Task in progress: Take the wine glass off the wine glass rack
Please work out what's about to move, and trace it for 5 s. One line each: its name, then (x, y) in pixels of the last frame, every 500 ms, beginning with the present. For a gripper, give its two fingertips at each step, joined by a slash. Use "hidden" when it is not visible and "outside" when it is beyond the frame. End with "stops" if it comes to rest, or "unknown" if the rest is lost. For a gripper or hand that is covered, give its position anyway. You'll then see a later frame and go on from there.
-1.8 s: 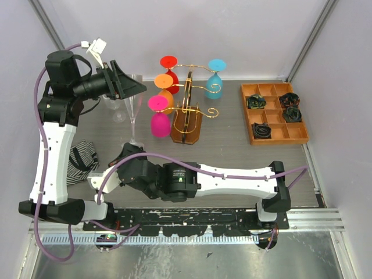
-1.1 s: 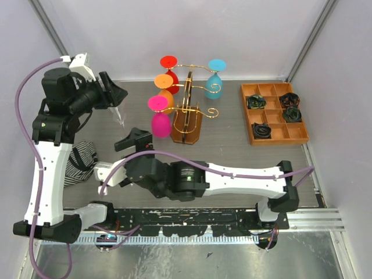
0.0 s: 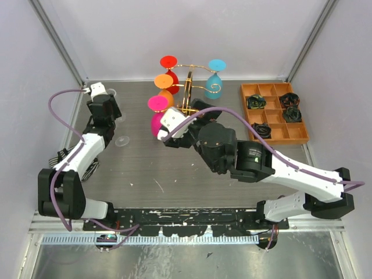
robot's left gripper: (101, 111)/(113, 106) (99, 111)/(110, 106) (100, 111)/(116, 104) (96, 114)/(114, 106) (85, 111)/(104, 100) (110, 104)/(127, 97) (120, 109)/(137, 104) (118, 108)/(136, 103) stops
robot's right gripper: (180, 122)/(198, 98) (185, 118)/(205, 95) (187, 117)/(207, 95) (192, 111)/(214, 91) (237, 62)/(250, 65) (227, 66)/(233, 72) (224, 63)/(227, 68) (223, 62)/(223, 62) (225, 62)/(226, 64) (222, 62)/(224, 65) (217, 63)/(217, 63)

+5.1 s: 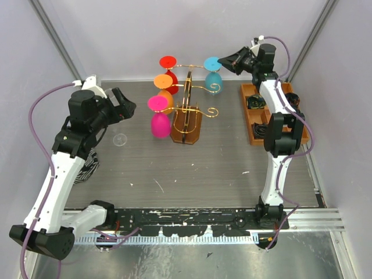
blue wine glass: (213, 77) (214, 77) (214, 75) (201, 68) (161, 80) (133, 96) (129, 102) (120, 108) (109, 118) (114, 133) (123, 141)
robot's left gripper: (116, 109)/(134, 104) (115, 110)/(134, 105) (115, 110)/(134, 105) (112, 111)/(132, 106) (101, 82)/(124, 79) (92, 80)/(117, 79) (109, 86)/(131, 88) (118, 91)/(136, 94) (97, 101)/(116, 100) (101, 128)/(118, 125) (113, 133)/(129, 131)
robot's right gripper: (217, 62)/(217, 62) (224, 65)/(224, 65) (214, 62)/(214, 62) (230, 47)/(230, 47) (147, 90)/(147, 89) (128, 128)/(128, 128) (124, 135)/(124, 135) (122, 139)/(122, 139) (141, 149)/(143, 125) (175, 118)/(194, 96) (177, 110)/(197, 91)

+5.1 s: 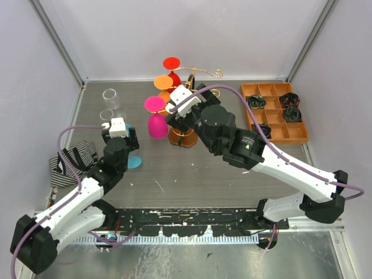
pink wine glass: (156, 119) (156, 119) (156, 119) (156, 119) (156, 119) (156, 119) (156, 119) (156, 119) (156, 119) (156, 119) (164, 121)
robot's left gripper: (116, 134)/(132, 132) (109, 136)/(125, 131) (110, 135)/(126, 130) (109, 136)/(126, 131) (108, 137)/(126, 132) (107, 138)/(126, 132) (107, 138)/(126, 131) (98, 134)/(119, 125) (96, 126)/(117, 116) (96, 129)/(117, 119) (96, 131)/(116, 121)
robot's right gripper: (178, 108)/(198, 90) (182, 99)/(204, 81) (178, 84)/(201, 73) (178, 87)/(201, 76) (177, 87)/(200, 76) (178, 87)/(200, 76) (178, 86)/(201, 75) (174, 68)/(191, 65) (163, 77)/(175, 79) (164, 77)/(175, 78) (168, 77)/(183, 75)

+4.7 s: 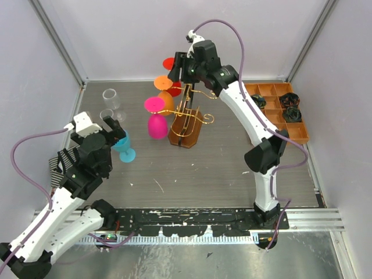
pink wine glass: (156, 119) (168, 122) (179, 125) (197, 121) (197, 118) (197, 116) (198, 116) (207, 114) (213, 113) (218, 106) (207, 101)
orange wine glass: (164, 96) (167, 100) (169, 103) (175, 102) (177, 100) (179, 98) (178, 99) (179, 99) (180, 100) (183, 101) (184, 101)
red wine glass: (173, 78) (166, 81) (159, 85) (157, 88) (158, 87) (161, 85) (162, 85) (162, 85) (162, 86) (163, 89) (164, 90)
gold wire rack with wooden base: (187, 109) (190, 106) (192, 103) (197, 98) (198, 97) (200, 96) (200, 96) (200, 96) (200, 96) (203, 96) (203, 96)
robot's left gripper: (95, 130)/(116, 120) (95, 131)/(115, 121) (95, 131)/(116, 121) (103, 131)/(123, 122) (102, 129)/(123, 120) (101, 130)/(122, 122) (100, 132)/(121, 124) stops
robot's right gripper: (168, 77)/(180, 77) (176, 84)/(191, 82) (182, 98)/(192, 95) (201, 85)/(205, 82) (198, 72)/(213, 62) (203, 66)/(219, 62) (196, 97)/(209, 96) (197, 101)/(201, 101) (205, 99)/(205, 99) (217, 90)/(217, 90) (205, 85)/(205, 85)

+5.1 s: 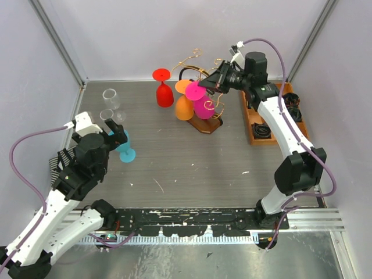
pink wine glass: (201, 101) (192, 125) (198, 144) (179, 137) (164, 140) (154, 154) (159, 158) (146, 157) stops
robot's left gripper: (100, 133)/(121, 125) (96, 135)/(117, 127) (90, 138)/(111, 129) (68, 136)/(89, 120) (64, 132)/(86, 117) (64, 132)/(86, 117) (64, 132)/(87, 117) (64, 132)/(88, 117) (64, 132)/(86, 117) (65, 132)/(88, 117) (76, 129)/(99, 117)
robot's right gripper: (200, 84)/(200, 84) (189, 111)/(189, 111) (176, 154)/(176, 154) (164, 152)/(164, 152) (153, 159)/(153, 159) (148, 171)/(148, 168) (141, 181)/(143, 173) (135, 186)/(137, 178) (140, 194)/(141, 186) (143, 177)/(148, 164) (182, 68)/(192, 70)

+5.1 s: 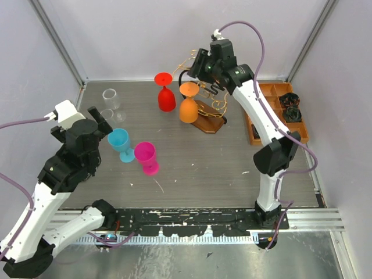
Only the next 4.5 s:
robot's right gripper: (187, 73)/(197, 76) (191, 81)/(199, 84) (193, 87)/(196, 88) (191, 84)/(195, 85) (192, 85)/(197, 86) (193, 87)/(198, 88) (193, 89)/(198, 91) (192, 90)/(197, 92) (192, 90)/(196, 91) (189, 87)/(192, 89)

